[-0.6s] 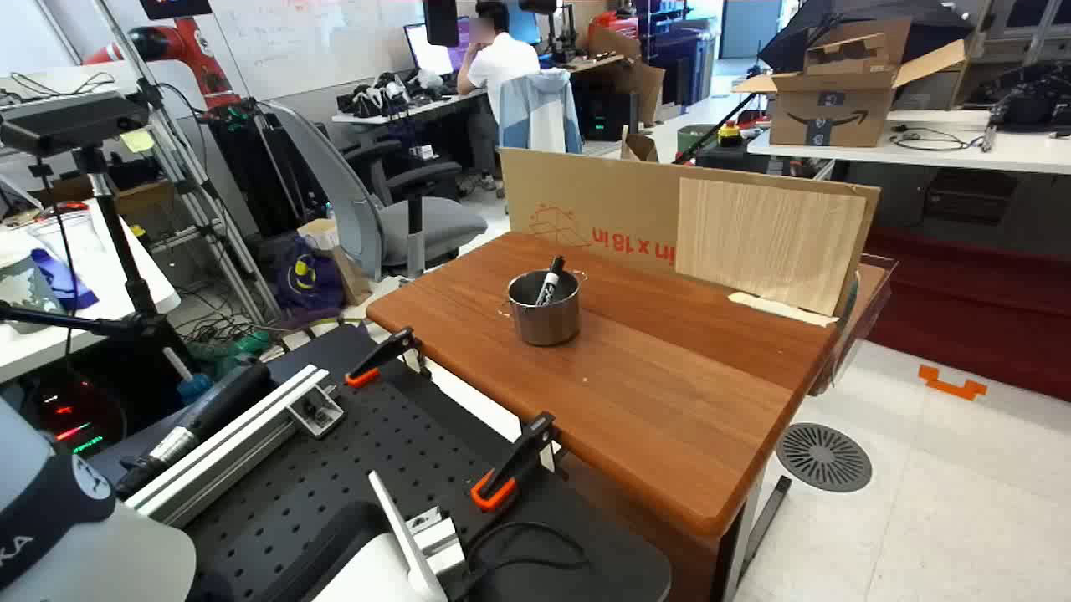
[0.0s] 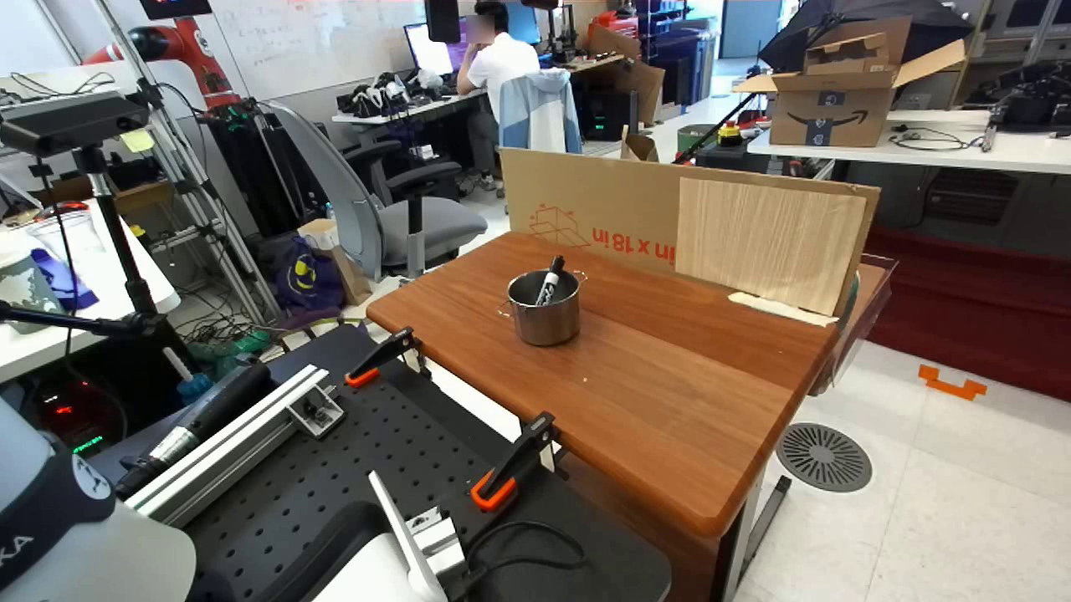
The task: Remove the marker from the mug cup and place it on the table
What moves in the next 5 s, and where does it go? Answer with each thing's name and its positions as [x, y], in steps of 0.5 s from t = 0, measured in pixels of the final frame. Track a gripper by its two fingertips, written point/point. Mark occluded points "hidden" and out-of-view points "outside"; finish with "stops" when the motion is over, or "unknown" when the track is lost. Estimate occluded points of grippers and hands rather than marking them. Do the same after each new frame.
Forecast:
black and white marker: [546, 291] [546, 291] [546, 291] [546, 291] [546, 291] [546, 291] [546, 291] [551, 291] [561, 283] [574, 269] [602, 242]
gripper: [541, 5]/[451, 42] [557, 28]/[470, 58] [607, 136]/[531, 145] [606, 200]/[538, 196] [598, 235]/[534, 226] [595, 256]/[535, 246] [587, 278]/[540, 269] [575, 272]/[561, 269] [576, 270]/[564, 268] [595, 251]/[582, 249] [622, 204]/[607, 202]

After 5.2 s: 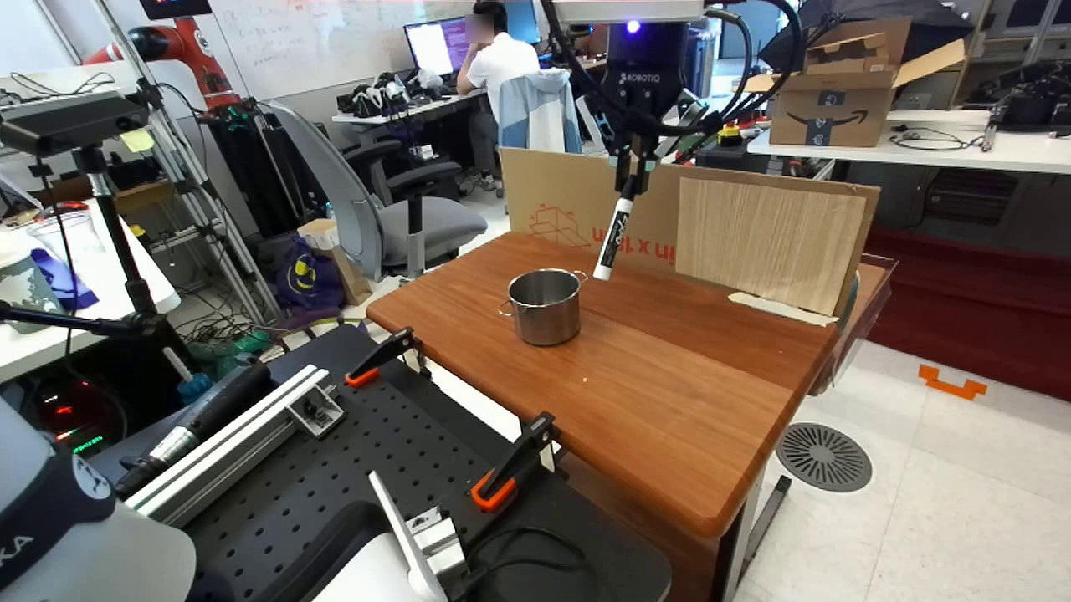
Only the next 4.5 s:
black and white marker: [618, 229] [646, 242] [654, 270] [660, 300] [666, 326] stops
gripper: [639, 194]/[624, 192] [673, 205]/[658, 202] [695, 263]/[681, 258] [700, 300]/[687, 295] [700, 315]/[689, 310] [721, 316]/[684, 299] [733, 314]/[678, 289] [733, 290]/[677, 267] [725, 275]/[666, 252] [725, 275]/[665, 252]

